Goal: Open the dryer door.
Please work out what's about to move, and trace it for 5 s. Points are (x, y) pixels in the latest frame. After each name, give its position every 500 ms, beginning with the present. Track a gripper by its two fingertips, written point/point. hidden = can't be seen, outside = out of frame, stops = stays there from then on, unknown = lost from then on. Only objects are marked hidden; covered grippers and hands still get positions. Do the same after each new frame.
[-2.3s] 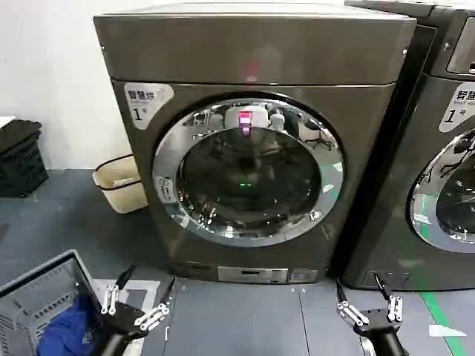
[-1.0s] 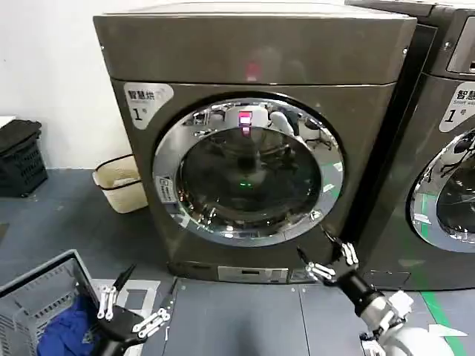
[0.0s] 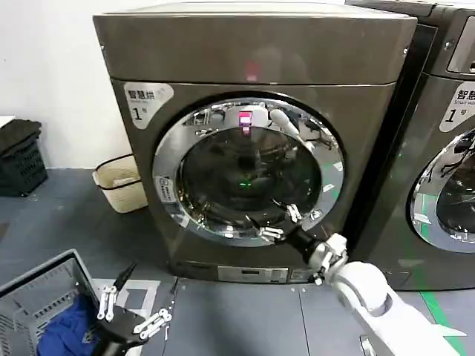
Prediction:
round chrome and glass dryer door: (249, 171) (249, 171) (249, 171) (249, 171) (249, 171) (249, 171) (249, 171) (248, 173) (246, 179) (244, 187) (244, 200)
left gripper: (136, 262)/(177, 277) (137, 261)/(178, 278) (136, 261)/(177, 275) (135, 261)/(177, 274) (131, 260)/(174, 273) (130, 260)/(171, 273) (124, 259)/(166, 272) (118, 257)/(160, 270) (101, 250)/(143, 262) (76, 240)/(118, 249) (73, 226)/(113, 236)
right gripper: (246, 216)/(272, 200) (219, 214)/(247, 194) (198, 211)/(224, 189) (185, 208)/(210, 185) (171, 208)/(197, 182) (164, 209)/(189, 184) (158, 210)/(182, 186) (157, 220)/(178, 193) (156, 236)/(176, 204) (153, 254)/(174, 215) (166, 289)/(180, 242)

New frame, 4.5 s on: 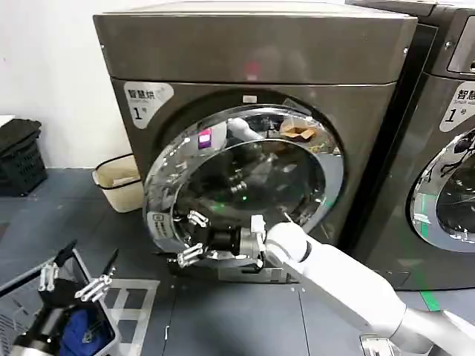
round chrome and glass dryer door: (244, 187) (244, 200) (251, 215) (255, 223) (255, 226) (264, 236) (288, 247) (346, 249) (404, 251) (431, 246) (434, 239)
left gripper: (76, 240)/(118, 249) (73, 226)/(113, 236) (91, 215)/(128, 228) (120, 214)/(154, 229) (161, 211)/(190, 232) (213, 210)/(238, 238) (265, 213)/(287, 247) (310, 219)/(331, 255) (354, 224)/(376, 263) (383, 223)/(406, 262) (379, 220)/(403, 258)
right gripper: (153, 254)/(174, 215) (166, 289)/(180, 242) (195, 323)/(196, 268) (232, 320)/(222, 267) (278, 307)/(270, 258) (337, 307)/(340, 260) (387, 308)/(402, 266) outside outside outside outside

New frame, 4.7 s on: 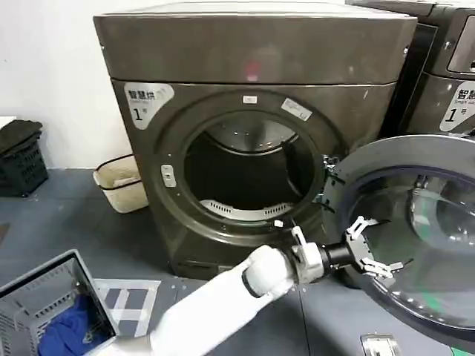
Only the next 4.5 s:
round chrome and glass dryer door: (433, 242) (434, 237) (436, 232) stops
left gripper: (390, 220)/(413, 260) (371, 219)/(395, 257) (352, 218)/(377, 255) (317, 223)/(342, 255) (221, 251)/(239, 267) (125, 280)/(136, 280) (103, 297)/(116, 303) (82, 315)/(96, 326) (74, 316)/(88, 328) (70, 313)/(84, 324)

